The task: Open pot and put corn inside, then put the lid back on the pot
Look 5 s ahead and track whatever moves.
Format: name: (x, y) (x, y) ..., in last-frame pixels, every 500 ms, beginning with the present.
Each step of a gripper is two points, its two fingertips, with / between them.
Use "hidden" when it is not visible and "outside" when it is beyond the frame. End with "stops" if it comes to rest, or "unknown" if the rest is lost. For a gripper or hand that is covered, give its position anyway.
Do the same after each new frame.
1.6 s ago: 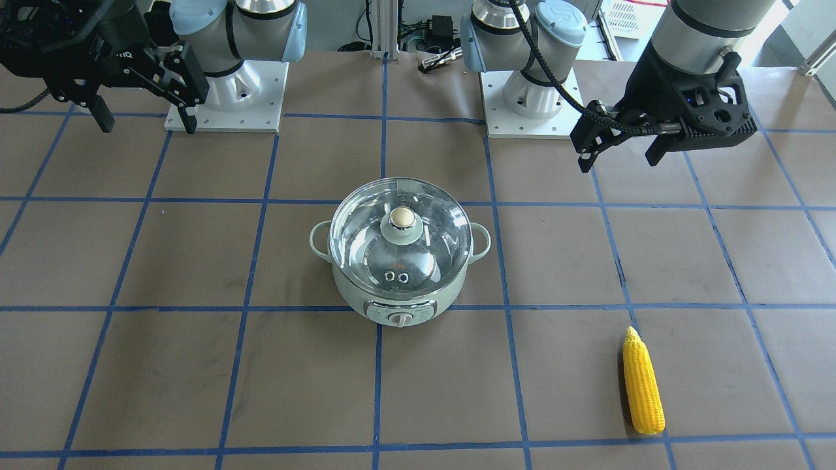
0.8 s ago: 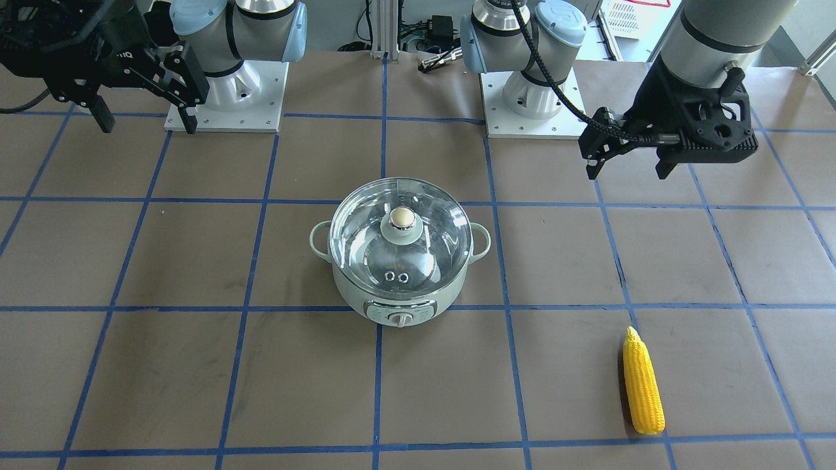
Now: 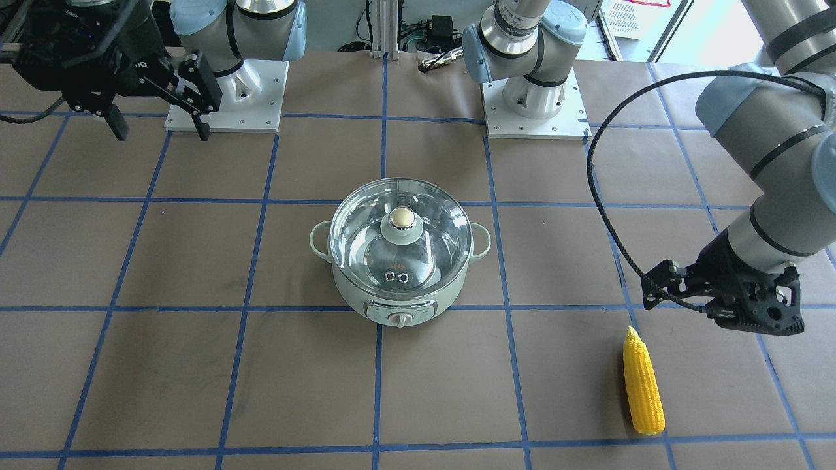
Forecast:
glass pot lid: (400, 232) (400, 232) (400, 232) (400, 232) (400, 232) (400, 232) (400, 232) (400, 232) (393, 228) (384, 224) (342, 204)
yellow corn cob: (643, 383) (643, 383) (643, 382) (646, 381) (649, 380) (652, 368) (655, 339) (658, 311) (634, 295) (603, 283) (559, 271)
robot's left gripper: (703, 315)/(647, 308) (693, 364)/(639, 352) (677, 381)/(627, 369) (660, 384)/(614, 373) (646, 384)/(621, 380) (656, 368)/(635, 366) (672, 322)/(654, 323) (656, 301)/(637, 302) (621, 283)/(602, 285) (594, 273)/(574, 274) (563, 263)/(543, 263)
robot's right gripper: (210, 140)/(134, 138) (342, 185)/(277, 183) (409, 194)/(351, 191) (419, 196)/(362, 192) (420, 200)/(364, 196) (425, 220)/(371, 216) (424, 232)/(374, 228) (415, 233)/(380, 230) (412, 233)/(384, 230) (412, 226)/(383, 223) (363, 197)/(331, 195)

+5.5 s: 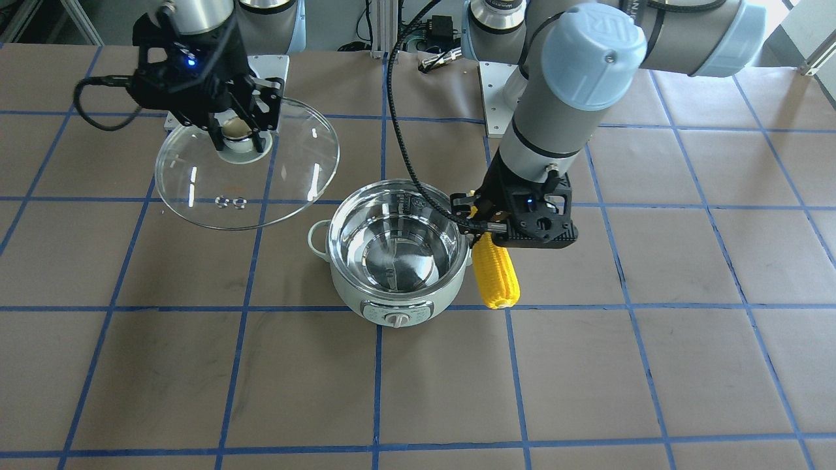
glass pot lid: (247, 162) (215, 146) (186, 132) stops
yellow corn cob: (491, 259) (452, 248) (414, 239) (402, 250) stops
robot's left gripper: (484, 245)/(464, 245) (428, 226)/(409, 225) (417, 227)/(400, 226) (405, 241)/(387, 239) (427, 230)/(377, 228) (495, 219)/(438, 218) (596, 237)/(538, 242) (613, 238)/(554, 244) (636, 238)/(575, 247) stops
robot's right gripper: (254, 145)/(218, 143) (202, 120)/(165, 118) stops

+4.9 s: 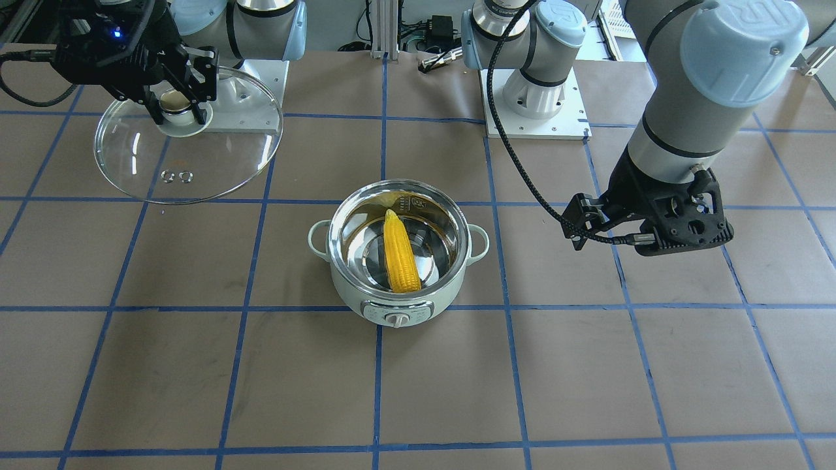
glass pot lid: (188, 134) (203, 139) (293, 174) (369, 208) (391, 227) (402, 238) stops
robot's right gripper: (205, 122)/(168, 122) (213, 124)/(176, 123) (290, 158)/(255, 158) (405, 202)/(375, 202) (418, 226)/(390, 226) (418, 232)/(390, 233) (416, 232)/(388, 232) (413, 233)/(385, 233) (413, 233)/(385, 233) (413, 233)/(385, 233) (421, 231)/(376, 231)

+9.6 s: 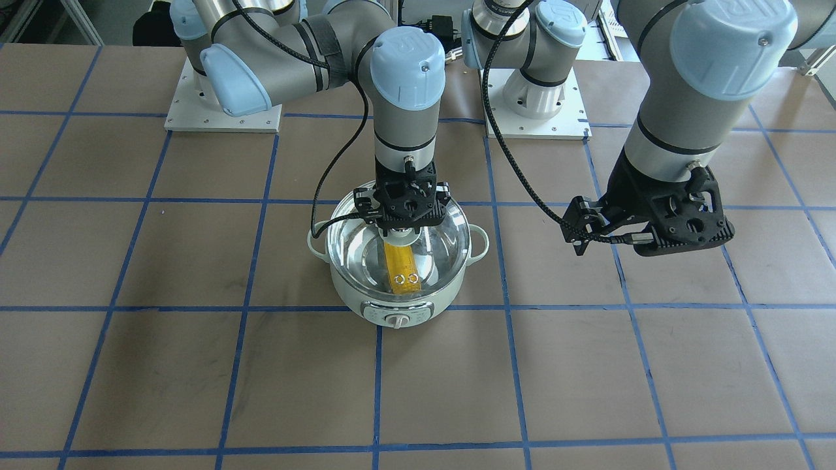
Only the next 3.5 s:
robot's right gripper: (414, 233)/(387, 235) (416, 235)/(389, 237) (425, 230)/(377, 235) (394, 192)/(336, 193) (296, 144)/(231, 137) (266, 137)/(199, 128) (250, 137)/(181, 128) (249, 137)/(180, 128)

